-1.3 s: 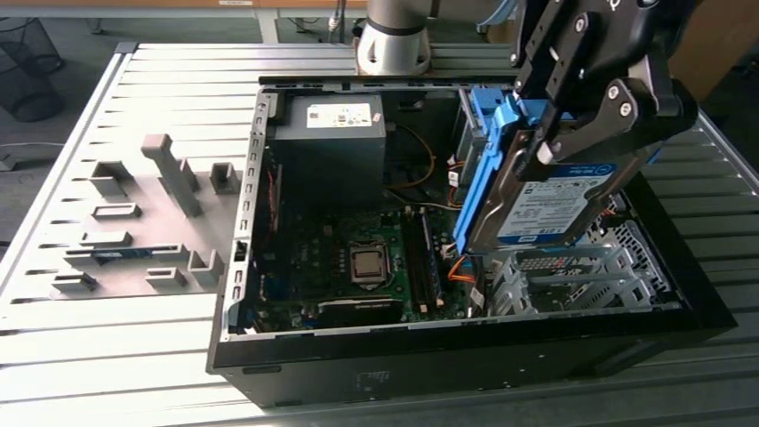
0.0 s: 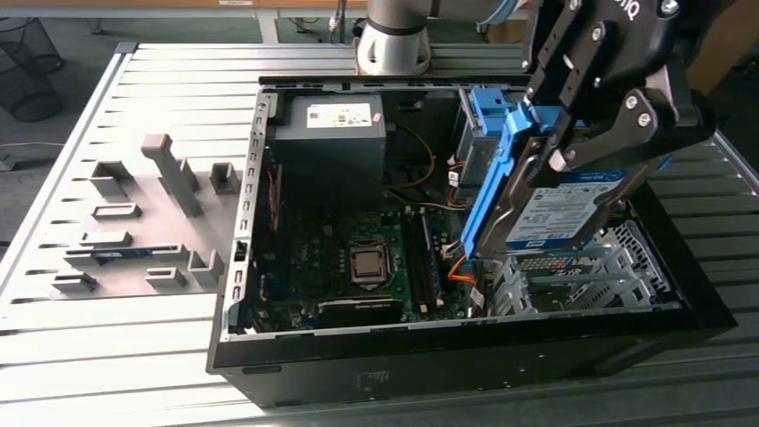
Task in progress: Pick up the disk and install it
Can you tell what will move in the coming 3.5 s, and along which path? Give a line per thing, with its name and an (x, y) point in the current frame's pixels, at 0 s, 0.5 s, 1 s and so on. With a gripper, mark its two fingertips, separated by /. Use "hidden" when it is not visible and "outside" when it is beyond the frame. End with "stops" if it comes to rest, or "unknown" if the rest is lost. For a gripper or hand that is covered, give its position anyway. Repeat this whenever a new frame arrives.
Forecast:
hard disk in blue caddy: (560, 181) (578, 186) (595, 190) (609, 194) (608, 199) (606, 204) (604, 209) (603, 214)
black Robotiq gripper: (553, 177)/(542, 144) (576, 181)/(564, 149) (599, 186)/(586, 154) (618, 191)/(604, 159) (617, 196)/(603, 164) (616, 201)/(602, 170) (615, 206)/(602, 175) (614, 211)/(601, 180)

